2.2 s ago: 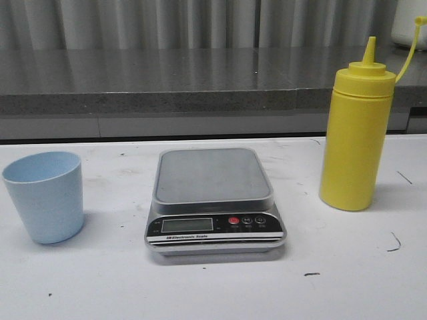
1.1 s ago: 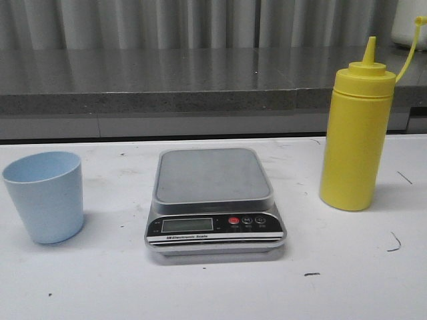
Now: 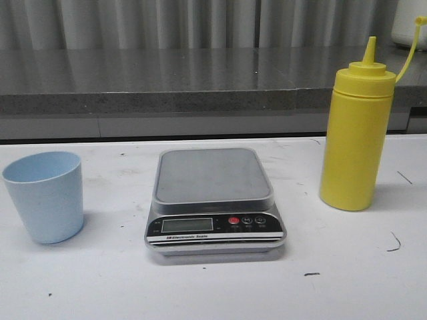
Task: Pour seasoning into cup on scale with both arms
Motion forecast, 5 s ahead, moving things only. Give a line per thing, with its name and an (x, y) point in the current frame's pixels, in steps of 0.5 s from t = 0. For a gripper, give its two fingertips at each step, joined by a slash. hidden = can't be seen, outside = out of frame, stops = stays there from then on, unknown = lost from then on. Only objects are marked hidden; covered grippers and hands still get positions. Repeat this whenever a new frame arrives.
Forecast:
light blue cup: (45, 197) (45, 197) (45, 197) (45, 197) (45, 197) (45, 197) (63, 153) (102, 129) (150, 134) (197, 138) (206, 139)
robot's left gripper: outside outside outside outside/(28, 57) (50, 176)/(98, 187) (73, 211)/(91, 216) (84, 176)/(86, 177) (181, 120)/(183, 120) (233, 148)/(235, 148) (220, 129)/(255, 137) (225, 74)/(227, 74)

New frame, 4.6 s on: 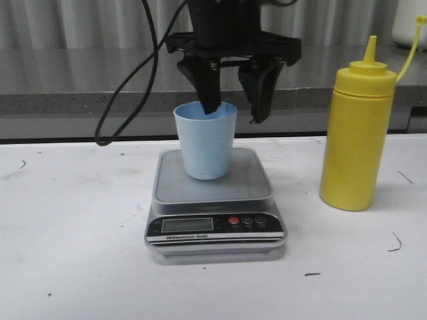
yellow squeeze bottle: (357, 133) (357, 133) (357, 133) (357, 133) (357, 133) (357, 133) (357, 133) (357, 133) (357, 133) (357, 133) (356, 111)
robot's left gripper: (223, 118)/(258, 126) (211, 75)/(212, 75) (46, 70)/(46, 70) outside outside outside stops
robot's right gripper: outside outside outside outside outside outside (368, 139)/(426, 134) (343, 161)/(395, 159) (325, 171)/(373, 173) (317, 151)/(359, 154) (317, 150)/(358, 150)

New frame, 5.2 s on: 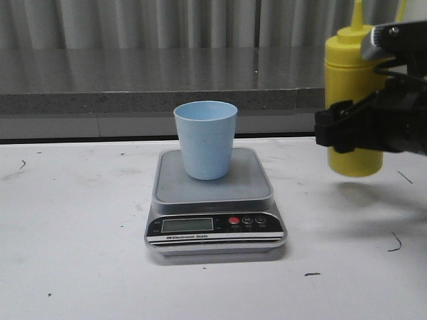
yellow squeeze bottle: (355, 97) (323, 53) (300, 64) (293, 58) (323, 38) (329, 37) (328, 42) (327, 89) (338, 109) (341, 119) (344, 128)
robot's right gripper: (318, 122)/(359, 112) (302, 86)/(324, 49) (290, 87)/(290, 47) (284, 73)/(281, 33) (304, 56)/(327, 20) (307, 53)/(349, 51) (293, 61)/(333, 61) (290, 117)/(331, 110) (299, 125)/(340, 122) (309, 145)/(351, 143) (310, 148)/(352, 145)

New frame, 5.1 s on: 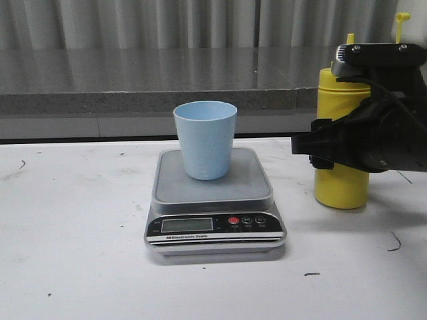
yellow squeeze bottle: (344, 130) (352, 134) (352, 136) stops
robot's right gripper: (310, 148)/(352, 146) (308, 152)/(355, 149) (317, 139)/(370, 134) (382, 89)/outside outside outside outside stops

